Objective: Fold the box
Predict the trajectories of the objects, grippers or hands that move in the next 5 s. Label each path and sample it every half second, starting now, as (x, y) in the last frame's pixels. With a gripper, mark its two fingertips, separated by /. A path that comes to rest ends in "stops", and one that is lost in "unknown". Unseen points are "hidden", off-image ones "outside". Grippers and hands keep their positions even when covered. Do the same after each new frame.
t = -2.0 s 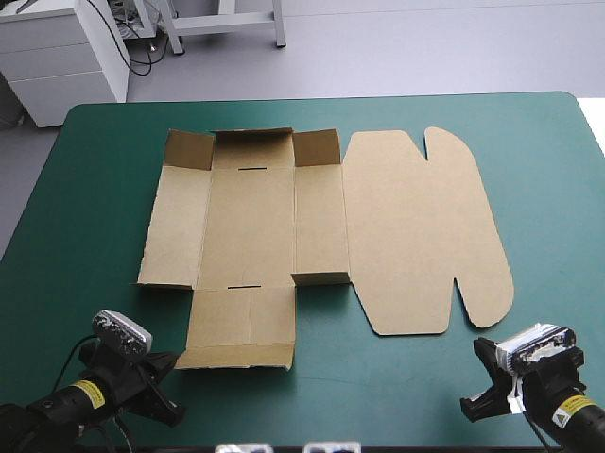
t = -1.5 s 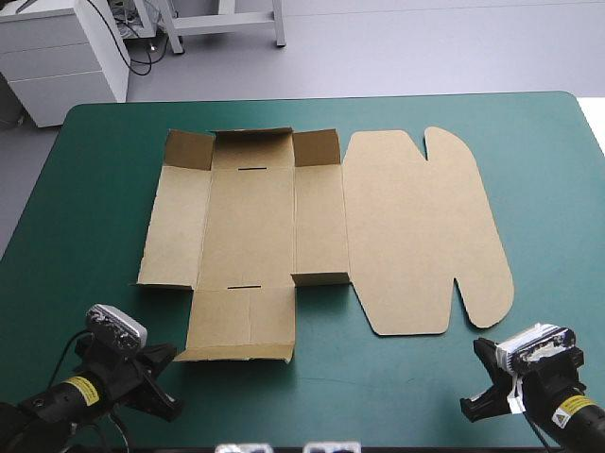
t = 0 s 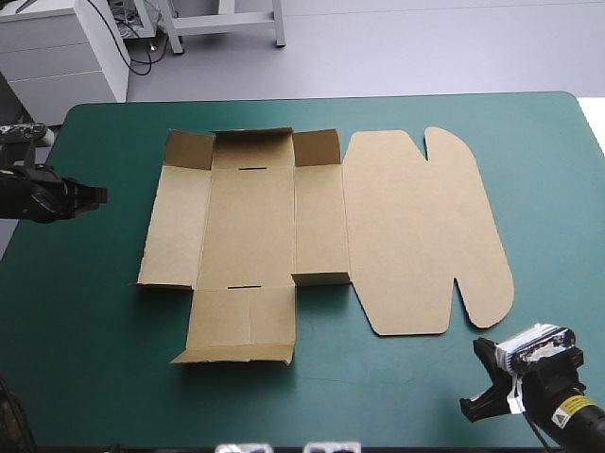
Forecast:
brown cardboard box: (320, 235) (320, 235) (320, 235) (320, 235) (320, 235) (321, 234) (323, 234) (326, 234) (350, 224) (347, 219) (344, 219)
left gripper: (103, 197)/(107, 193) (106, 216)/(122, 209) (110, 235)/(136, 225) (118, 250)/(152, 239) (147, 251)/(169, 243) (175, 252)/(186, 247) (187, 248)/(193, 246) (191, 237)/(197, 234) (228, 183)/(233, 182) (275, 120)/(277, 126) (287, 112)/(288, 119)

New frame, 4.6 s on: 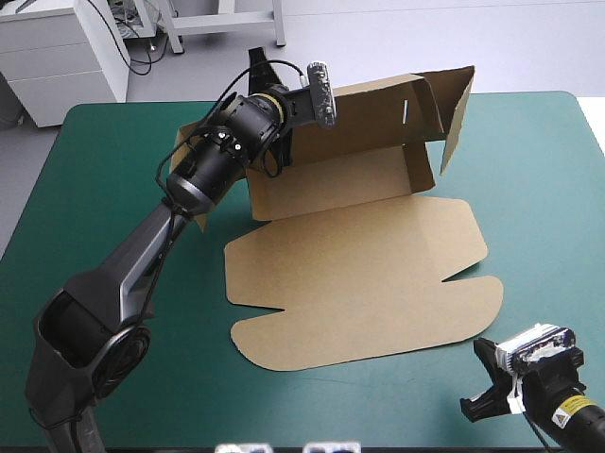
brown cardboard box: (347, 218) (343, 220) (338, 221) (332, 225) (326, 230) stops
left gripper: (283, 110)/(285, 117) (288, 113)/(289, 120) (294, 116)/(294, 122) (289, 121)/(289, 128) (284, 128)/(284, 135) stops
right gripper: (475, 343)/(462, 405) (475, 343)/(462, 405) (475, 343)/(462, 405) (488, 317)/(474, 389) (507, 276)/(492, 363) (490, 214)/(470, 281) (464, 145)/(438, 185) (441, 88)/(410, 103) (442, 132)/(415, 147) (454, 197)/(432, 219) (488, 221)/(467, 265)

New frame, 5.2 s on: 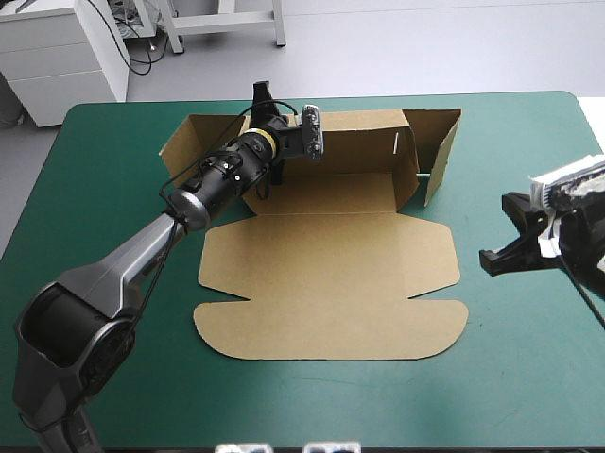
brown cardboard box: (323, 231) (323, 231) (323, 231) (323, 231) (323, 231) (323, 231) (323, 231) (323, 232) (321, 238) (327, 254) (332, 289)
left gripper: (282, 127)/(283, 134) (282, 127)/(283, 134) (281, 128)/(282, 135) (281, 128)/(282, 135) (281, 128)/(282, 135) (281, 128)/(282, 135) (281, 128)/(282, 135) (280, 129)/(281, 136) (274, 139)/(275, 146) (280, 156)/(281, 163) (287, 189)/(287, 195)
right gripper: (504, 200)/(481, 260) (462, 81)/(436, 111) (437, 97)/(410, 116) (422, 117)/(393, 131) (429, 146)/(403, 160) (444, 183)/(420, 205) (472, 237)/(452, 279) (489, 266)/(471, 321) stops

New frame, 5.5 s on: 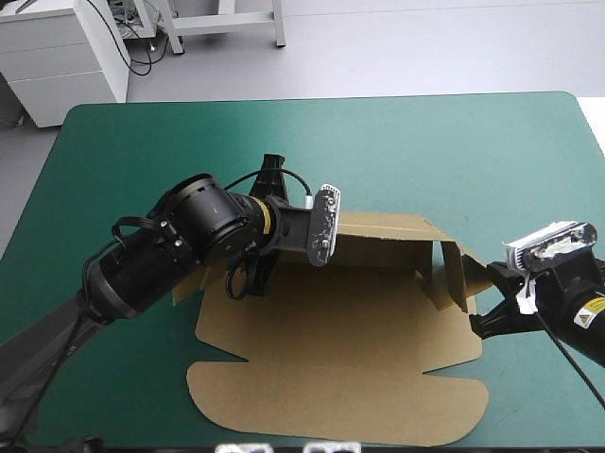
brown cardboard box: (336, 322) (334, 319) (332, 317) (330, 314) (327, 312) (327, 310) (327, 311) (326, 311) (325, 312) stops
left gripper: (293, 219)/(293, 226) (292, 208)/(292, 214) (291, 196)/(291, 203) (289, 185)/(289, 192) stops
right gripper: (488, 269)/(471, 323) (488, 268)/(471, 322) (488, 267)/(471, 322) (489, 266)/(471, 321) (490, 262)/(471, 316) (490, 258)/(470, 310) (478, 220)/(457, 260) (460, 152)/(434, 175) (448, 137)/(422, 152) (443, 166)/(418, 180) (437, 195)/(415, 209)

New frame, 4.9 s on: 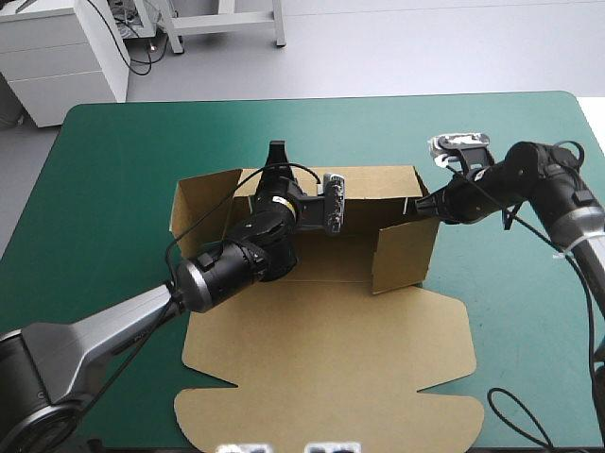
brown cardboard box: (320, 313) (319, 314) (318, 314) (318, 314) (317, 314) (317, 314) (317, 314) (327, 320) (342, 327) (347, 329) (347, 329)
left gripper: (292, 184)/(292, 191) (293, 186)/(293, 193) (294, 188)/(294, 195) (295, 190)/(295, 197) (296, 191)/(296, 198) (296, 192)/(296, 199) (297, 194)/(297, 201) (302, 209)/(303, 217) (314, 228)/(314, 250) (280, 202)/(287, 243) (204, 143)/(224, 194)
right gripper: (439, 193)/(415, 206) (423, 215)/(413, 235) (408, 238)/(411, 264) (396, 254)/(409, 287) (399, 247)/(408, 281) (403, 239)/(407, 275) (406, 233)/(405, 269) (409, 242)/(407, 266) (414, 254)/(409, 265) stops

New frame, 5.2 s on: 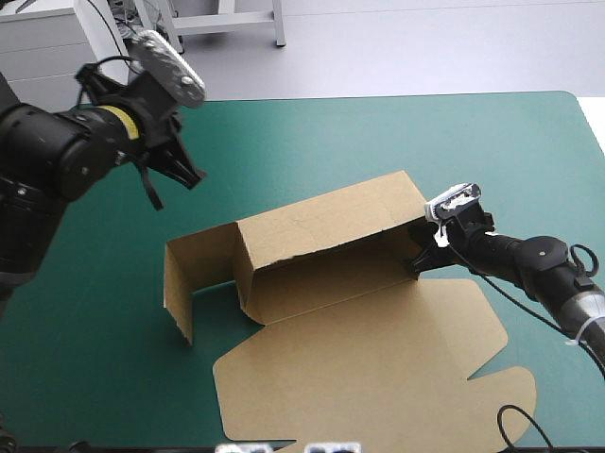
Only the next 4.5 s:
brown cardboard box: (347, 329) (347, 329) (353, 331) (357, 320) (362, 311) (362, 303) (363, 296) stops
left gripper: (179, 123)/(203, 177) (113, 175)/(139, 197) (114, 213)/(141, 241) (112, 201)/(140, 231) (111, 198)/(140, 228) (111, 195)/(140, 226) (111, 195)/(140, 226) (111, 195)/(140, 226) (112, 195)/(141, 226) (116, 195)/(143, 226)
right gripper: (415, 259)/(409, 266) (415, 259)/(410, 266) (420, 264)/(414, 271) (426, 231)/(420, 238) (424, 198)/(416, 203) (415, 181)/(404, 185) (418, 173)/(400, 180) (418, 171)/(392, 180) (415, 180)/(386, 190) (407, 194)/(380, 203)

